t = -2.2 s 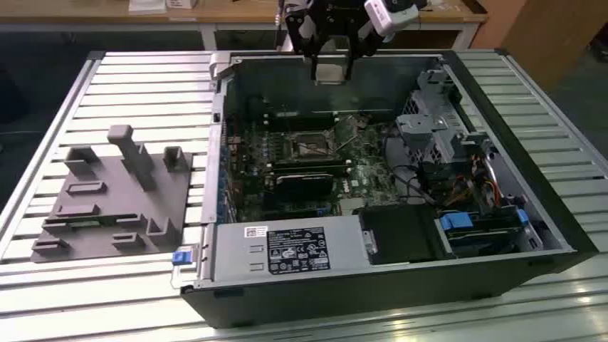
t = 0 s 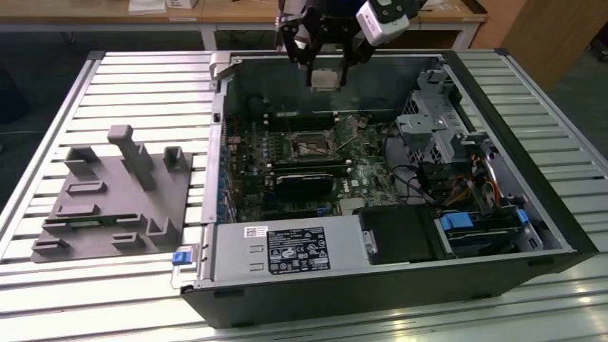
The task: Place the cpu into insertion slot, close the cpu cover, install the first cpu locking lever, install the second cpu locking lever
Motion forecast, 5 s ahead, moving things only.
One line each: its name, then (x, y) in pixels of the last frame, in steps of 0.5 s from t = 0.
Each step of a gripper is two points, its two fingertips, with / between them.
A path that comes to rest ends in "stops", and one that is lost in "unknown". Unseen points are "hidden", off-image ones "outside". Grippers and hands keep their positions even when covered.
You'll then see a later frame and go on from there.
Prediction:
square silver CPU: (325, 80) (323, 83) (320, 86) (317, 89) (314, 92) (311, 94) (307, 98) (305, 101) (304, 105) (305, 108) (306, 111)
gripper: (338, 93)/(310, 93) (336, 96)/(308, 96) (333, 99)/(305, 99) (330, 101)/(303, 102) (328, 103)/(300, 104) (325, 106)/(298, 107) (322, 109)/(295, 110) (319, 113)/(292, 114) (318, 117)/(292, 118) (319, 119)/(293, 121) (320, 121)/(295, 123)

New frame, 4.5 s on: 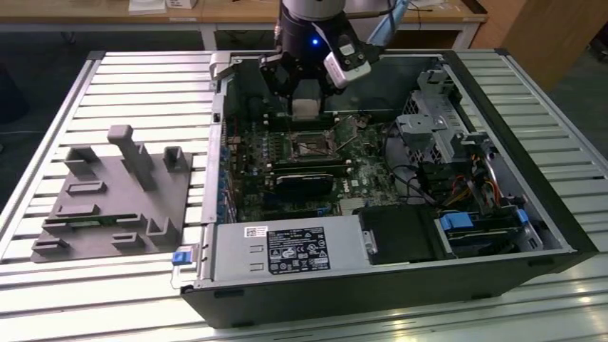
square silver CPU: (305, 108) (306, 111) (308, 114) (309, 118) (312, 121) stops
gripper: (319, 119)/(293, 121) (320, 121)/(295, 123) (321, 124)/(296, 125) (322, 127)/(297, 128) (324, 130)/(300, 131) (324, 130)/(300, 132) (325, 131)/(301, 132) (326, 132)/(301, 131) stops

